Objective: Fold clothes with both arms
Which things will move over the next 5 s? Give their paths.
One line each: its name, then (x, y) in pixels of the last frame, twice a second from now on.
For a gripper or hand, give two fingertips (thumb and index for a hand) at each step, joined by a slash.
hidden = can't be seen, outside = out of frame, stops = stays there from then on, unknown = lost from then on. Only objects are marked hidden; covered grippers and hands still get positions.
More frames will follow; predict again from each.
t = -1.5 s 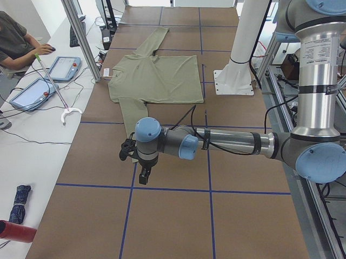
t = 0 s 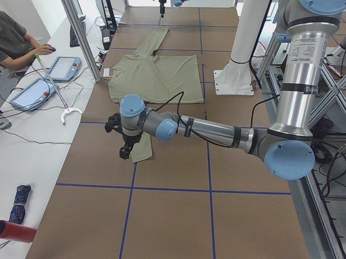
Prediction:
robot's right gripper: (162, 18)/(161, 14) (163, 26)/(161, 22) (164, 28)/(163, 24) (166, 31)/(164, 27) (166, 31)/(165, 27) (165, 31)/(164, 28) (163, 29)/(163, 29) (157, 28)/(157, 28) (146, 41)/(146, 40) (139, 56)/(139, 56) (143, 75)/(143, 75)

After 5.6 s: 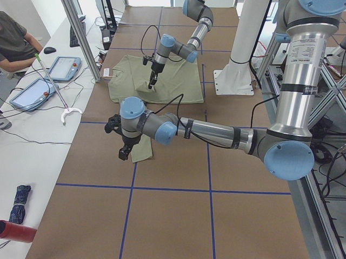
robot's left gripper: (126, 158)/(136, 143) (126, 157)/(136, 143) (128, 150)/(136, 136) (137, 146)/(140, 131) (140, 157)/(140, 143) (142, 163)/(142, 150) (143, 163)/(143, 151) (143, 162)/(143, 150) (142, 161)/(143, 150) stops
robot's right gripper: (150, 89)/(149, 87) (153, 93)/(153, 86) (146, 78)/(147, 71) (147, 51)/(148, 44) (149, 30)/(149, 24) (153, 25)/(153, 20) stops

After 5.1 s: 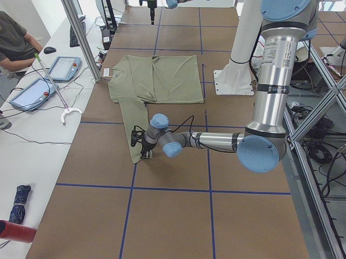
olive green long-sleeve shirt: (151, 89) (152, 88) (152, 87) (153, 85) (154, 82) (155, 80) stops
robot's left gripper: (142, 159)/(142, 153) (141, 152)/(141, 151) (135, 138)/(135, 138) (125, 110)/(125, 109) (126, 78)/(126, 78) (145, 54)/(145, 54) (149, 54)/(149, 54) (159, 52)/(159, 51) (162, 56)/(160, 46) (156, 65)/(155, 54) (158, 78)/(159, 68)
robot's right gripper: (153, 25)/(153, 20) (153, 25)/(153, 20) (154, 25)/(154, 20) (158, 22)/(159, 17) (162, 21)/(163, 16) (164, 20)/(165, 15) (164, 20)/(165, 15) (163, 20)/(165, 15) (163, 21)/(164, 15) (163, 24)/(164, 20) (173, 34)/(174, 29)

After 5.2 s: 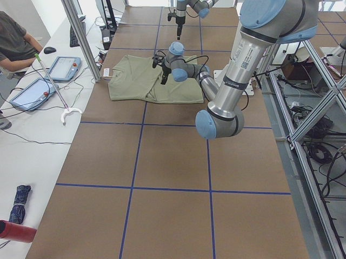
human hand: outside outside (7, 27)/(11, 23) (4, 28)/(7, 23) (1, 29)/(3, 24) (0, 29)/(1, 24) (0, 29)/(1, 24) (0, 29)/(1, 24) (0, 27)/(1, 22) stops
robot's left gripper: (162, 84)/(164, 73) (166, 90)/(169, 79) (166, 91)/(169, 80) (166, 91)/(169, 80) (166, 91)/(169, 80) (166, 90)/(169, 79) (166, 90)/(169, 79) (170, 95)/(171, 83) (186, 98)/(185, 87) (199, 100)/(196, 90) (199, 104)/(196, 95)
robot's right gripper: (179, 40)/(180, 36) (189, 53)/(189, 48) (193, 57)/(192, 51) (193, 59)/(193, 53) (194, 59)/(193, 55) (194, 59)/(194, 56) (194, 58)/(194, 57) (192, 55)/(192, 55) (191, 53)/(191, 52) stops

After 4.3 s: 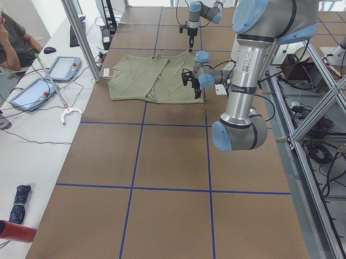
olive green long-sleeve shirt: (156, 79) (156, 79) (156, 79) (157, 79) (157, 78) (158, 77) (160, 76) (162, 76) (166, 76) (171, 77) (165, 78)
robot's left gripper: (195, 98)/(192, 88) (199, 103)/(196, 94) (199, 104)/(196, 95) (201, 104)/(198, 97) (202, 104)/(200, 98) (201, 101)/(201, 100) (202, 97)/(202, 96) (212, 90)/(212, 89) (222, 83)/(222, 83) (211, 83)/(211, 83) (182, 83)/(182, 82)
robot's right gripper: (190, 52)/(190, 52) (190, 52)/(190, 52) (189, 52)/(189, 51) (189, 51)/(189, 51) (189, 51)/(189, 51) (189, 51)/(189, 51) (191, 48)/(191, 48) (204, 44)/(204, 44) (214, 39)/(214, 39) (198, 39)/(198, 39) (177, 45)/(177, 45)

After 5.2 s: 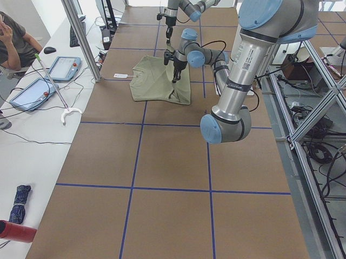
olive green long-sleeve shirt: (162, 78) (159, 78) (155, 79) stops
human hand: (0, 30)/(1, 24) (9, 32)/(11, 26) (17, 33)/(21, 28) outside outside outside outside outside outside outside outside
robot's left gripper: (174, 83)/(174, 82) (161, 84)/(161, 83) (144, 89)/(144, 89) (137, 94)/(137, 93) (135, 96)/(135, 96) (135, 95)/(135, 95) (135, 97)/(135, 91) (135, 96)/(136, 86) (137, 93)/(138, 83) stops
robot's right gripper: (168, 44)/(168, 44) (153, 40)/(153, 40) (147, 44)/(147, 43) (148, 48)/(148, 48) (147, 50)/(147, 49) (146, 50)/(146, 50) (146, 50)/(147, 49) (152, 51)/(155, 47) (168, 58)/(171, 53) (174, 58)/(176, 53) (175, 59)/(177, 55)

